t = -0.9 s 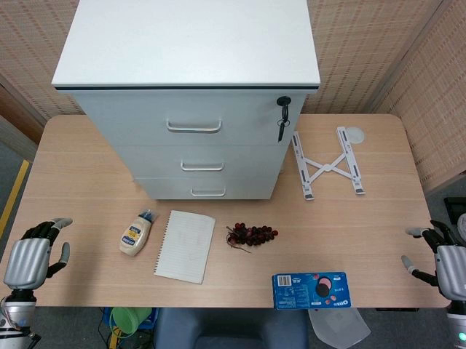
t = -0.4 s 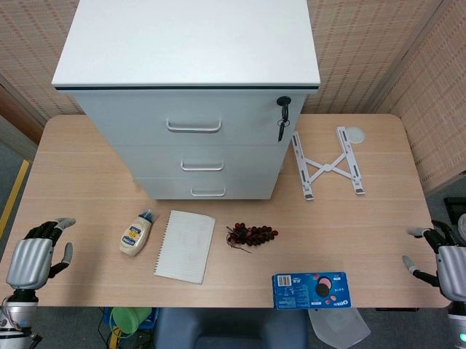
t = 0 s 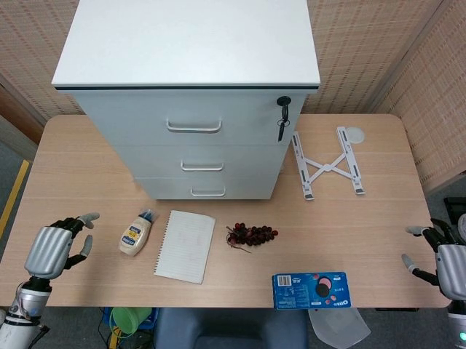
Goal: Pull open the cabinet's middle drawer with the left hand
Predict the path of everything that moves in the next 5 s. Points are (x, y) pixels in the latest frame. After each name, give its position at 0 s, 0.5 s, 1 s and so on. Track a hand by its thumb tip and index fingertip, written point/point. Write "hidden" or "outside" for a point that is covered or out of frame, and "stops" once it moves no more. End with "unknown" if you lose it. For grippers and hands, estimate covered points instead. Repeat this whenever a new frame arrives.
light gray middle drawer: (202, 161) (202, 161) (202, 161) (202, 161) (202, 161) (202, 162) (201, 165) (200, 169) (199, 173) (199, 177) (199, 180)
left robot hand: (90, 236)/(99, 215) (134, 228)/(151, 210) (157, 207)/(178, 187) (172, 198)/(191, 175) (182, 189)/(200, 167) (182, 186)/(200, 166) (180, 191)/(198, 173) (176, 201)/(195, 182) (175, 208)/(194, 190) (175, 216)/(195, 198) (171, 222)/(193, 205)

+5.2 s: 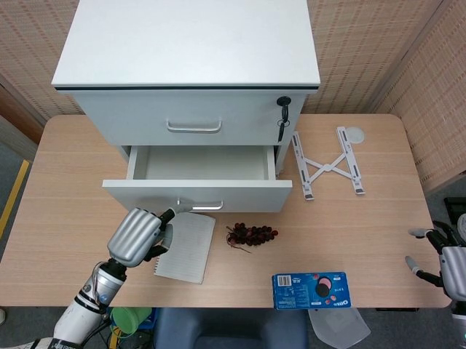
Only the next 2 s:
left robot hand: (170, 225)/(191, 207) (167, 225)/(189, 209) (135, 228)/(145, 233) (98, 232)/(104, 238) (65, 242)/(74, 227)
right robot hand: (406, 257)/(408, 232) (407, 258)/(410, 233) (408, 255)/(410, 230) (405, 252)/(406, 226) (395, 251)/(396, 226)

